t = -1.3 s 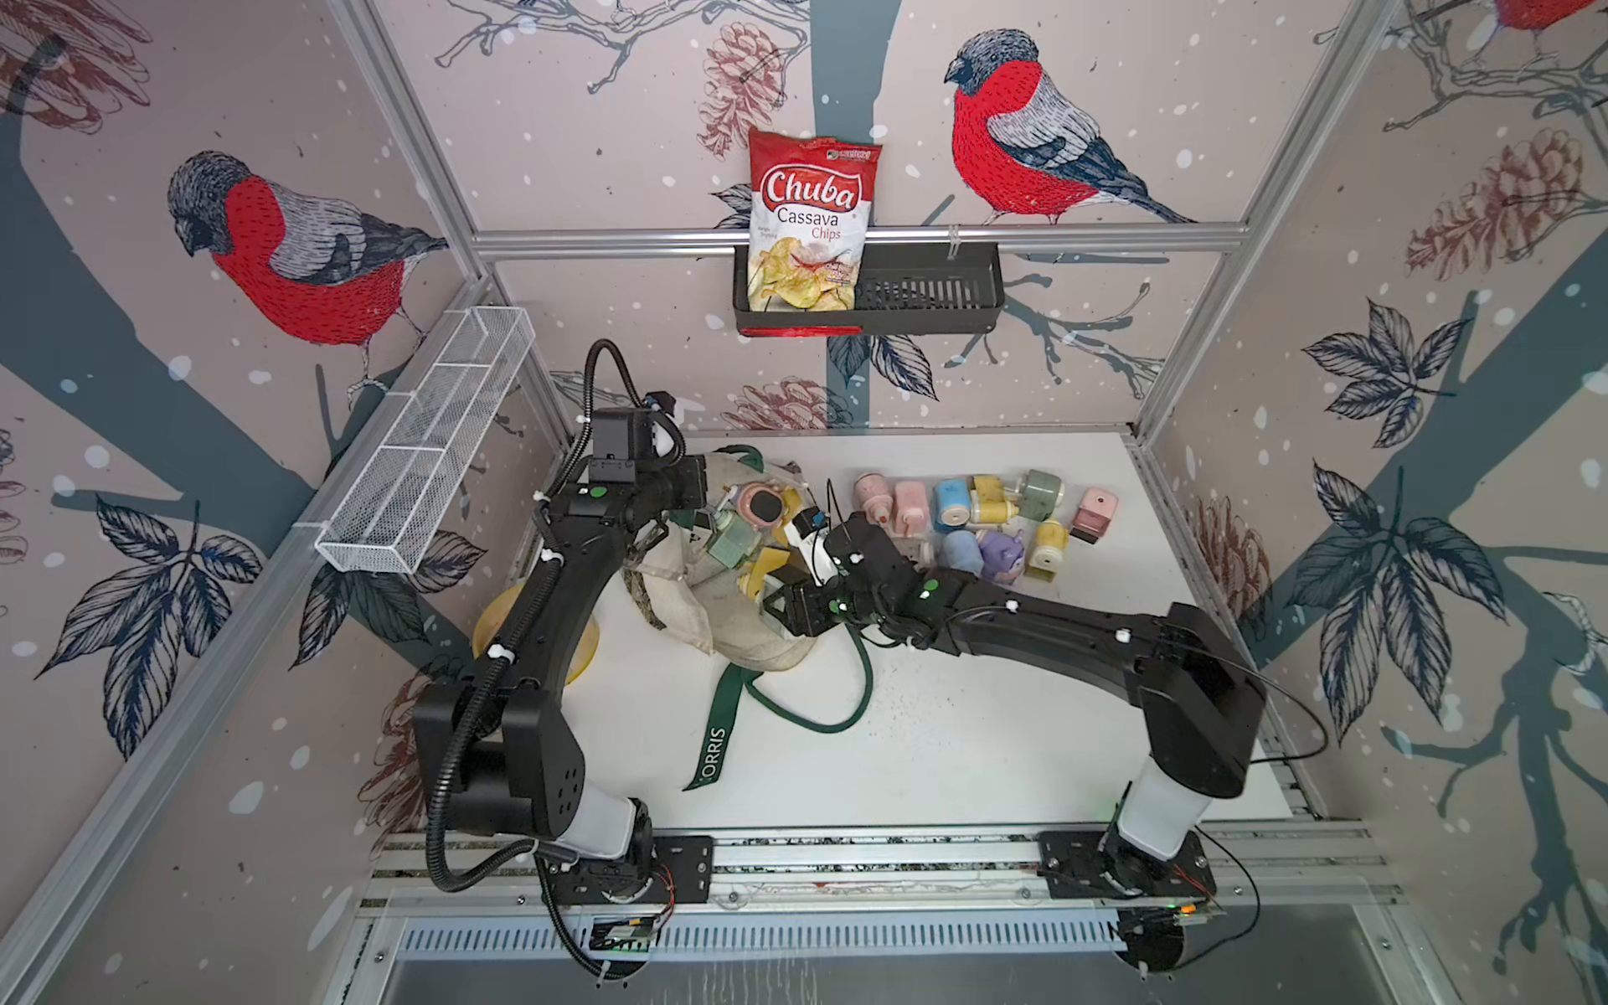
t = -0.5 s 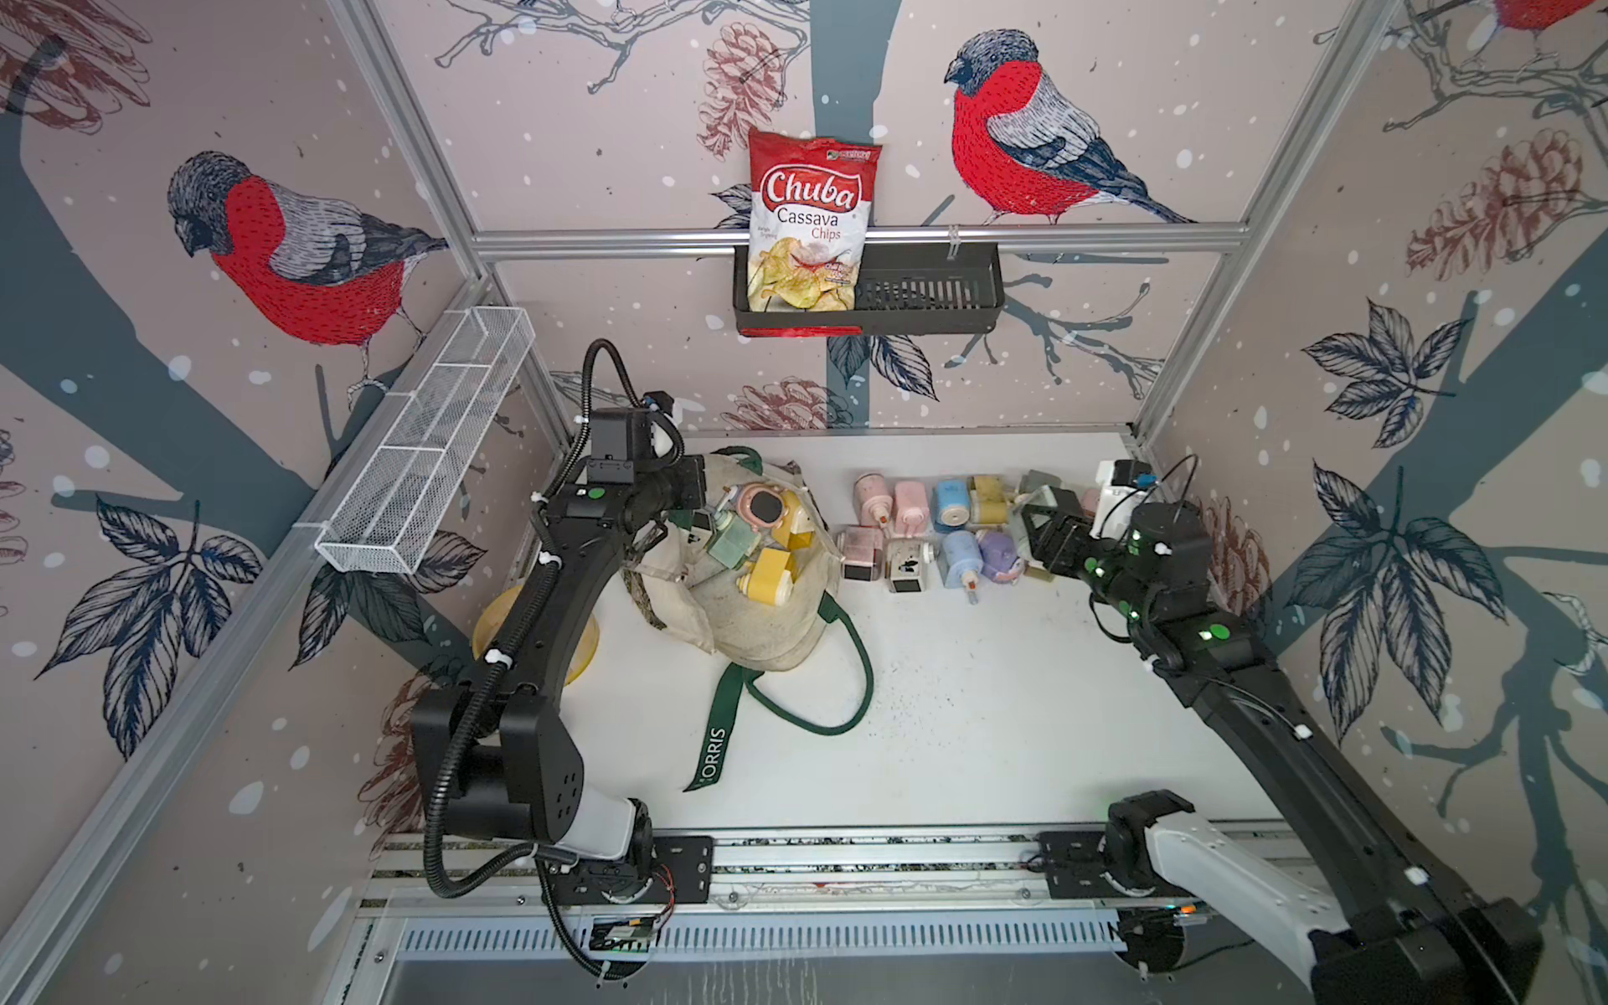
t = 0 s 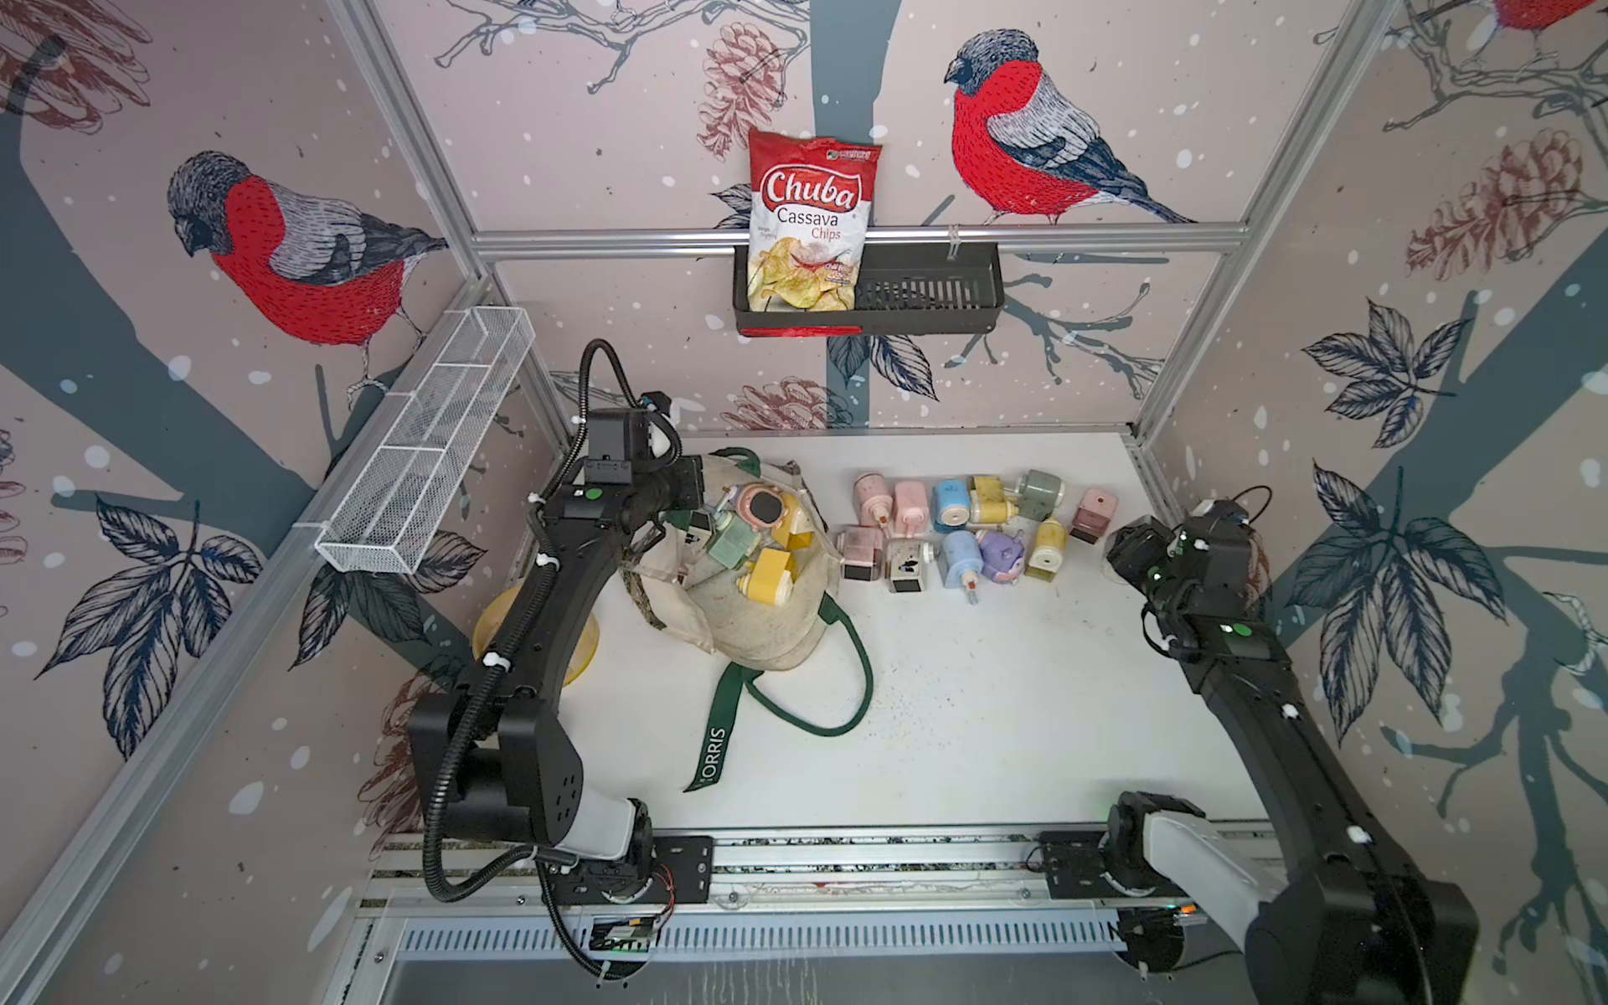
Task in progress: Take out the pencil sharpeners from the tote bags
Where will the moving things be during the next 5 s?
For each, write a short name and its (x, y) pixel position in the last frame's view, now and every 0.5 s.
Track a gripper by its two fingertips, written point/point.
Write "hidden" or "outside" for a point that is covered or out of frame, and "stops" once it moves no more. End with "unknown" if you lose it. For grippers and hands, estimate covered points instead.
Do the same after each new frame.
grey-green pencil sharpener: (1128, 545) (1117, 557) (1105, 569) (1095, 578) stops
robot's right gripper: (1123, 532)/(1153, 557) (1117, 553)/(1146, 578) (1101, 556)/(1127, 580) (1088, 554)/(1112, 578) (1085, 547)/(1117, 579) (1093, 556)/(1128, 591) (1095, 564)/(1133, 602) (1085, 576)/(1127, 616) (1078, 557)/(1121, 600) (1099, 546)/(1145, 589) (1001, 501)/(1051, 520)

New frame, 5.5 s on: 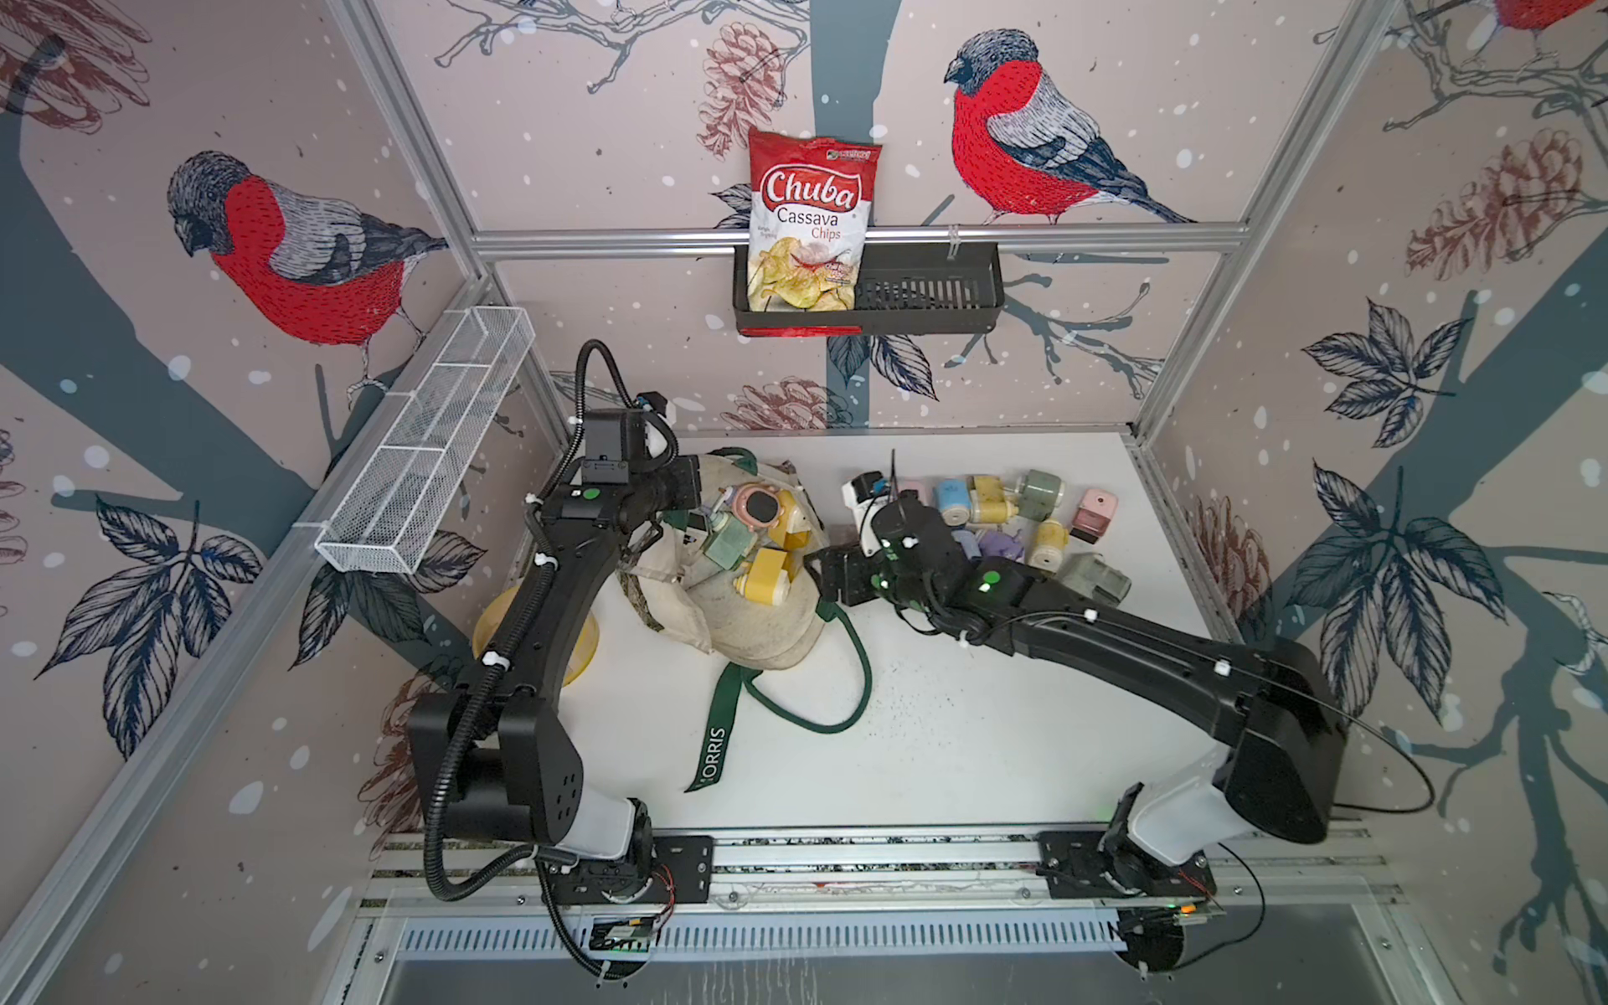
yellow boxy pencil sharpener: (766, 575) (766, 575) hidden (762, 581) (759, 583) (766, 578) (799, 590) (766, 590) stops
robot's right gripper: (807, 560)/(854, 547) (736, 595)/(781, 577) (722, 593)/(767, 577) (704, 555)/(752, 540) (663, 562)/(709, 532) (692, 514)/(736, 499) (724, 530)/(766, 517) (705, 551)/(743, 538) (686, 546)/(721, 530) (674, 539)/(707, 516) (670, 550)/(688, 534)

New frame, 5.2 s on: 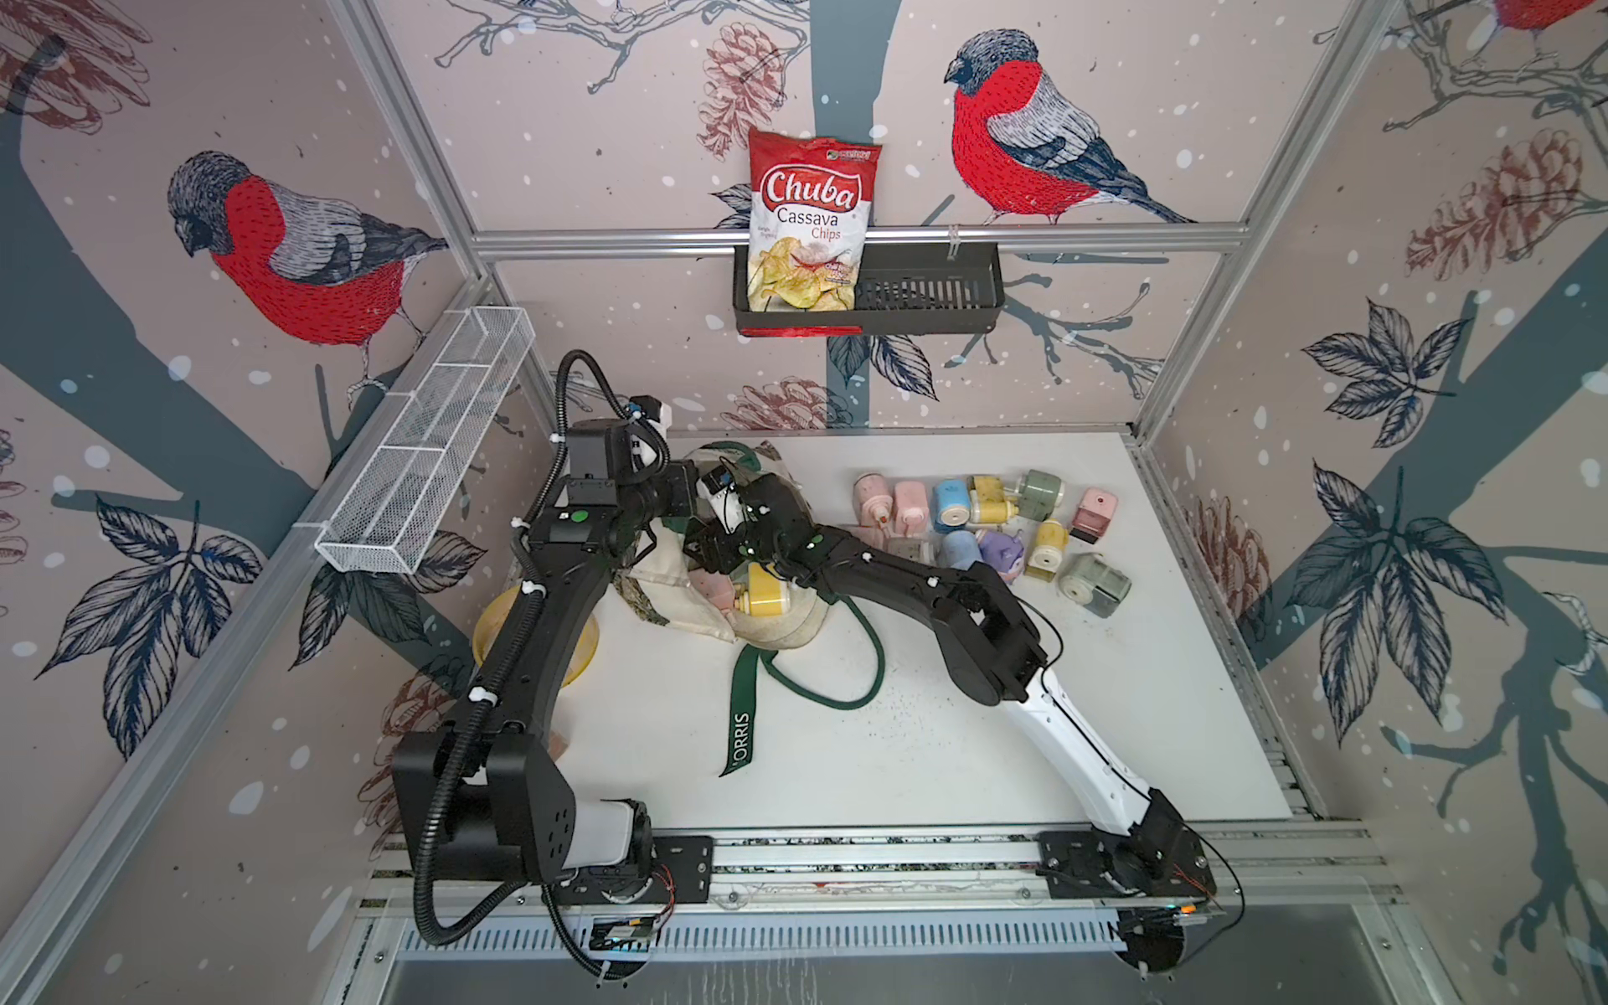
cream pencil sharpener: hidden (724, 545) (744, 555) (786, 559) (869, 565) (893, 591) (885, 606) (871, 613) (870, 619) stops
robot's right gripper: (682, 543)/(705, 526) (709, 551)/(734, 534) (733, 555)/(760, 540) (769, 566)/(796, 544) (869, 565)/(900, 547) (890, 578)/(923, 567) (870, 602)/(902, 589) (847, 602)/(878, 589) (843, 605)/(878, 592) (841, 612)/(888, 595) (820, 594)/(867, 571)

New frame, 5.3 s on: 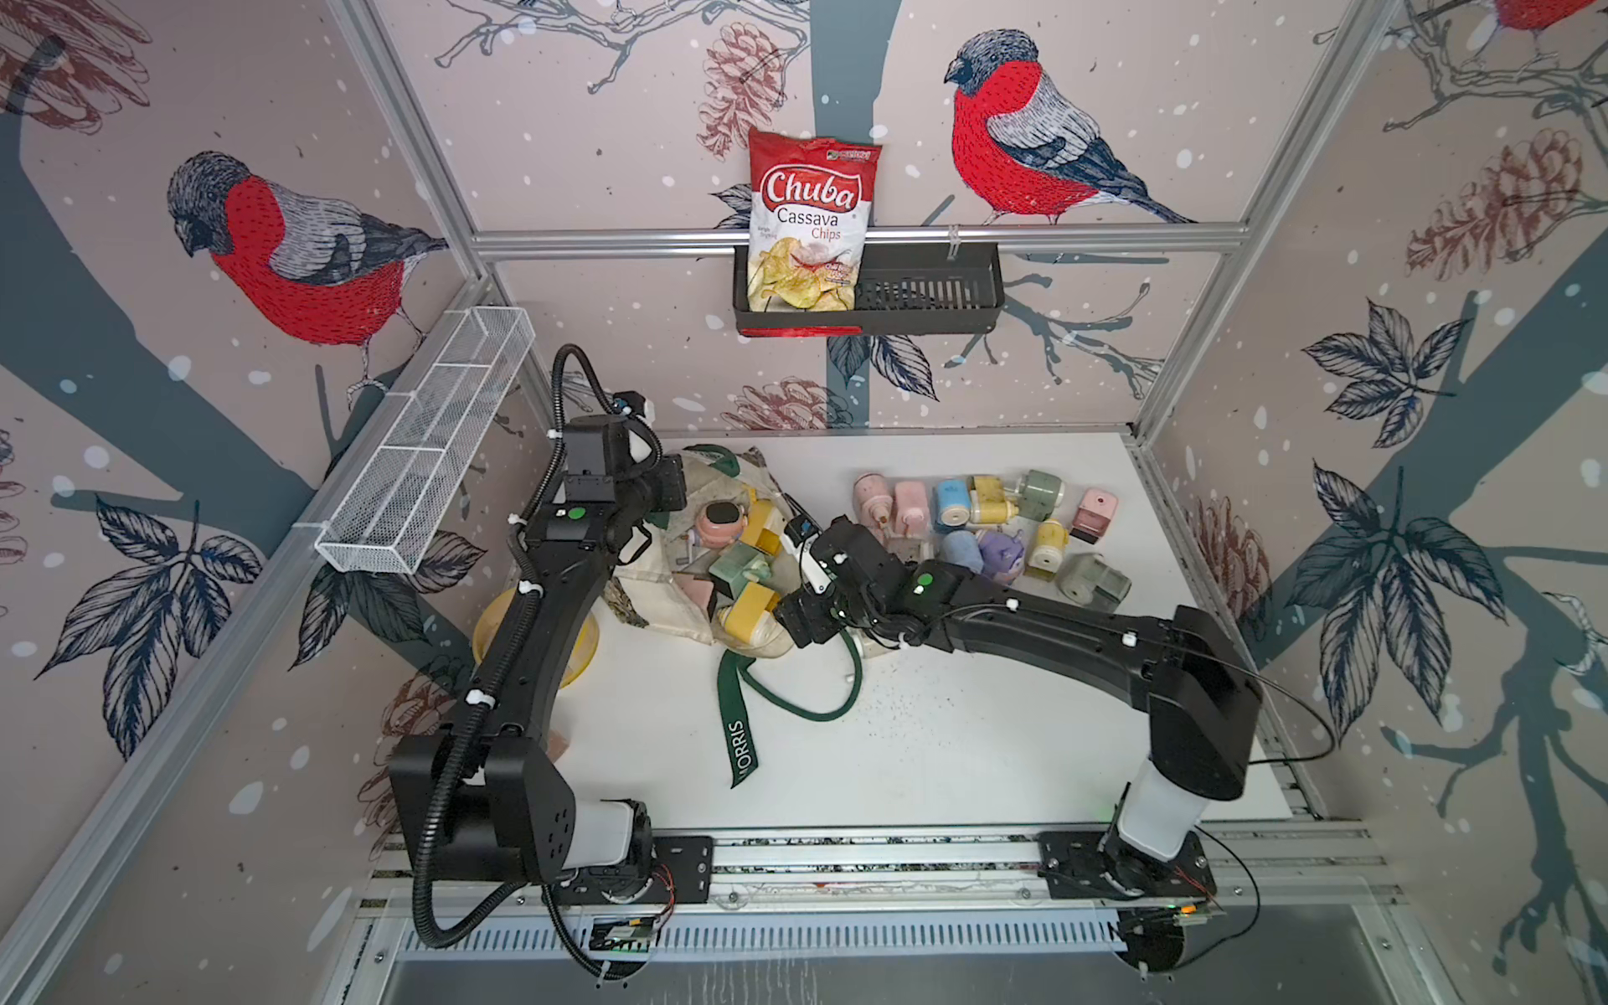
yellow boxy pencil sharpener: (754, 613) (753, 613) (745, 613) (738, 610) (735, 605) (754, 593) (817, 579) (880, 589) (933, 607) (916, 619) (900, 632)
robot's right gripper: (776, 614)/(820, 583) (732, 621)/(775, 586) (734, 637)/(775, 597) (729, 635)/(765, 598) (726, 632)/(762, 594) (733, 626)/(770, 586) (792, 613)/(834, 572) (915, 606)/(966, 587) (919, 632)/(970, 618) (904, 658)/(952, 638) (886, 660)/(931, 635)

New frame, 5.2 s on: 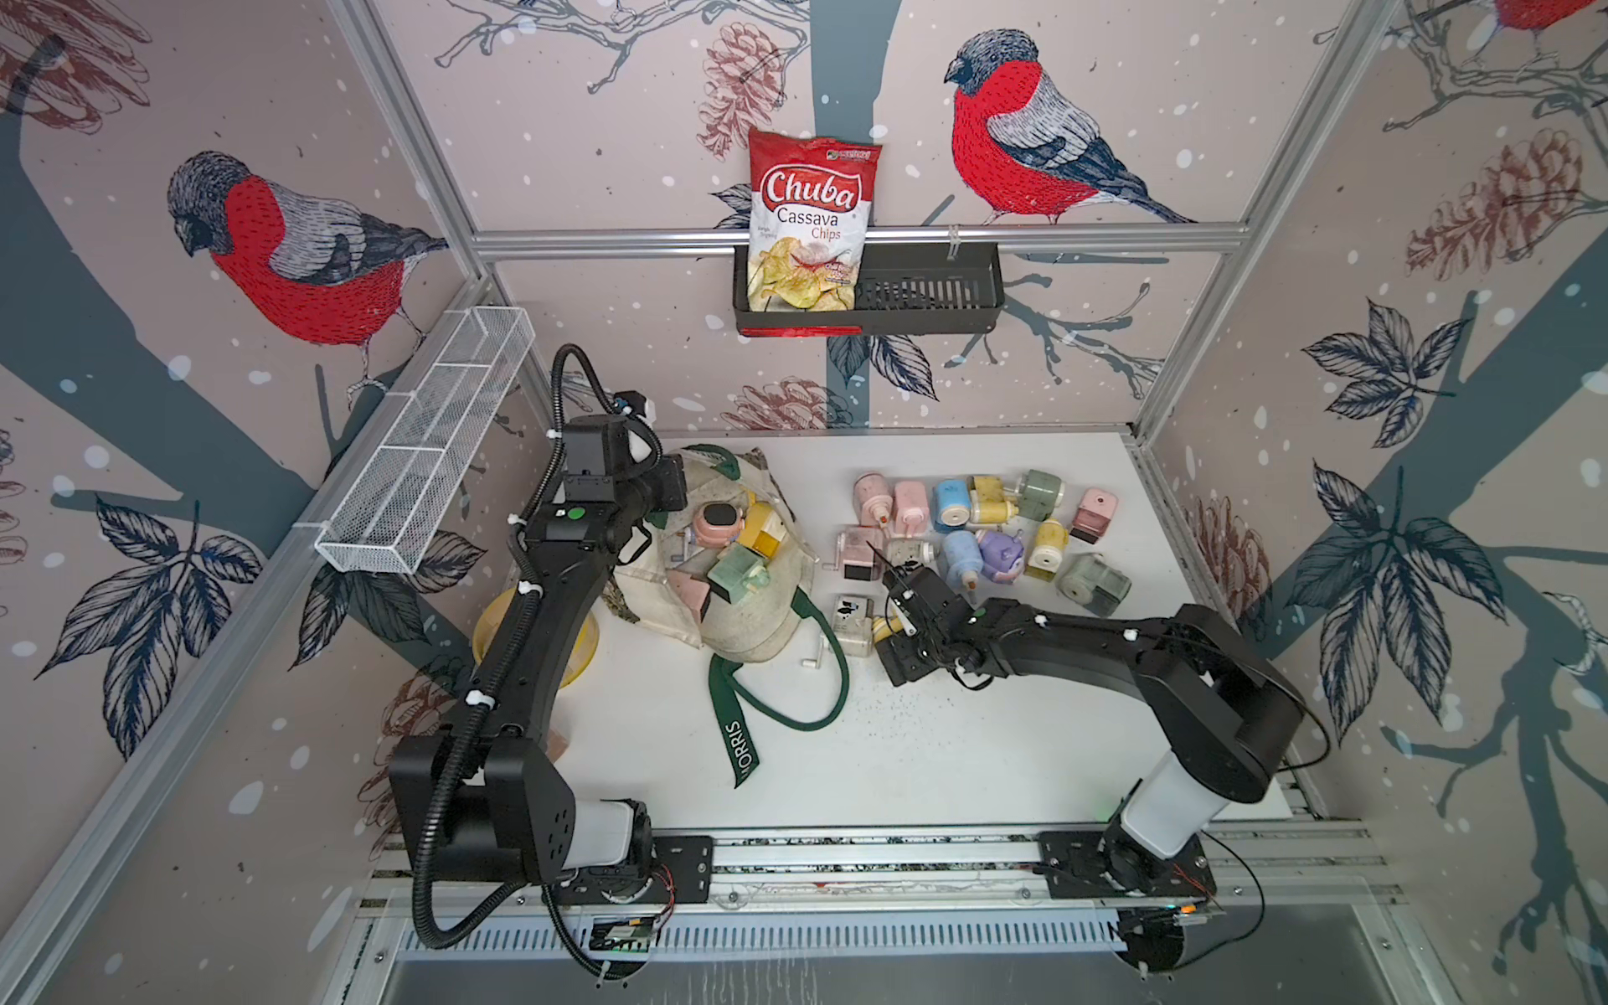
robot's right gripper: (885, 659)/(930, 634) (880, 636)/(931, 610) (817, 620)/(860, 590) (728, 615)/(778, 582) (710, 595)/(761, 561) stops

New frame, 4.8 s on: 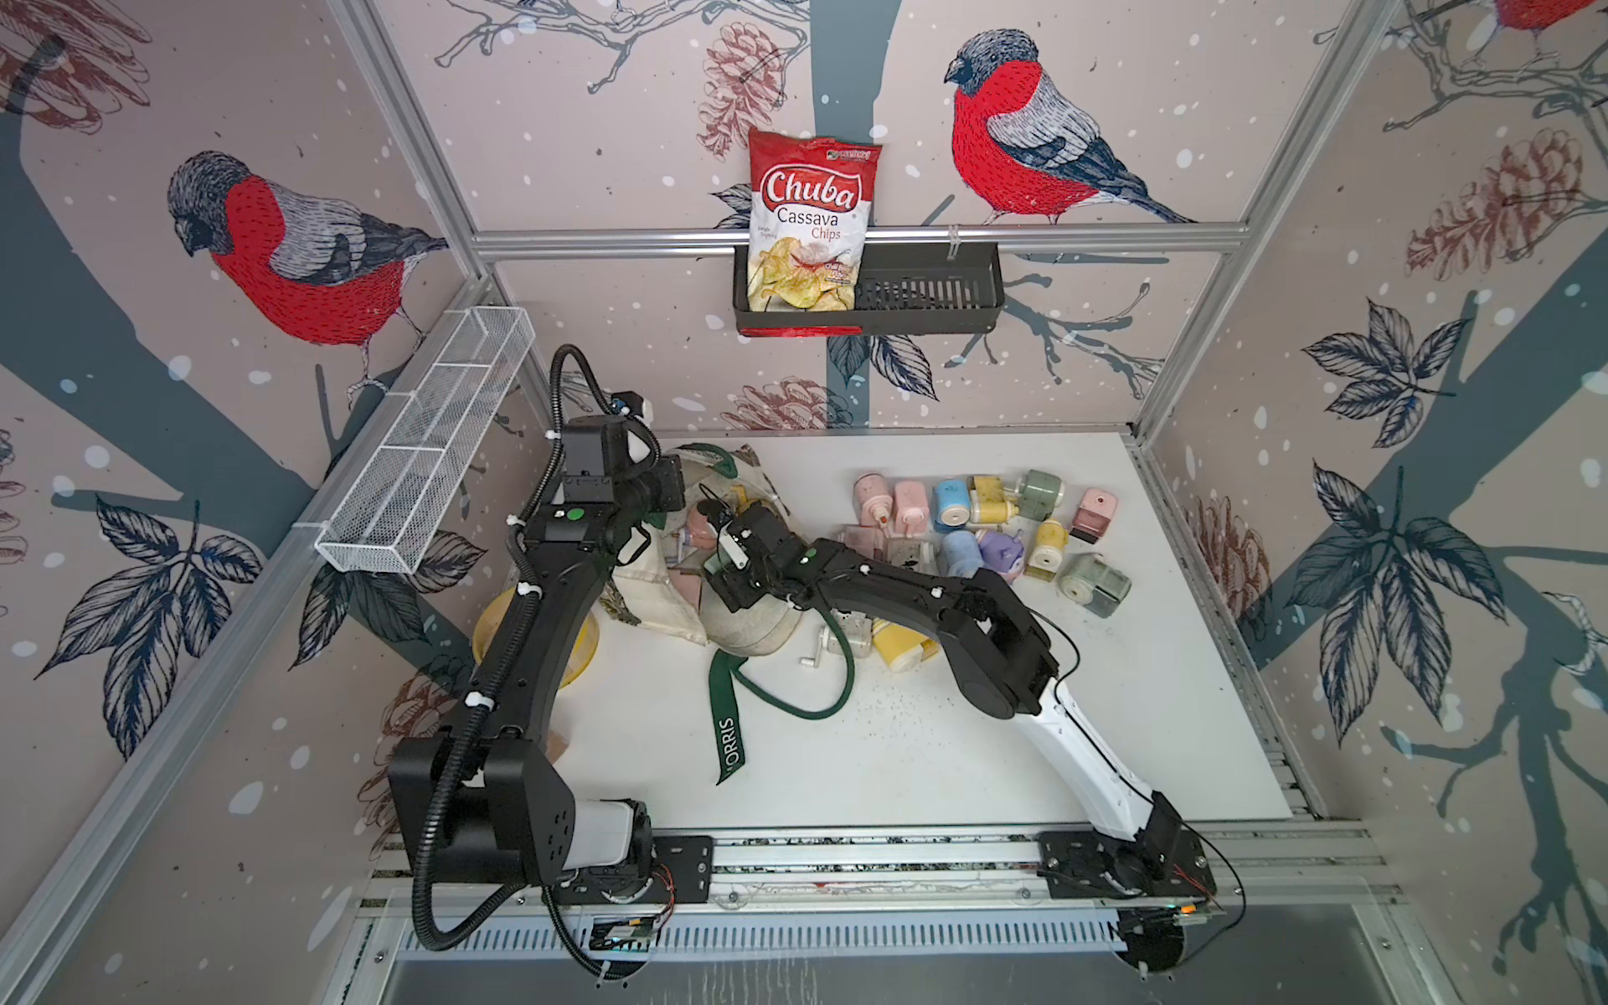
mint green pencil sharpener: (724, 570) (739, 588) (796, 603) (903, 603) (967, 610) (963, 623) (956, 622) (948, 621) hidden hidden hidden
robot's right gripper: (714, 585)/(748, 556) (729, 607)/(766, 575) (782, 621)/(821, 584) (910, 596)/(958, 581) (956, 624)/(1005, 623) (947, 636)/(995, 636) (935, 629)/(982, 628) (926, 622)/(972, 622) (930, 618)/(984, 619) (881, 604)/(930, 586) (744, 615)/(786, 574)

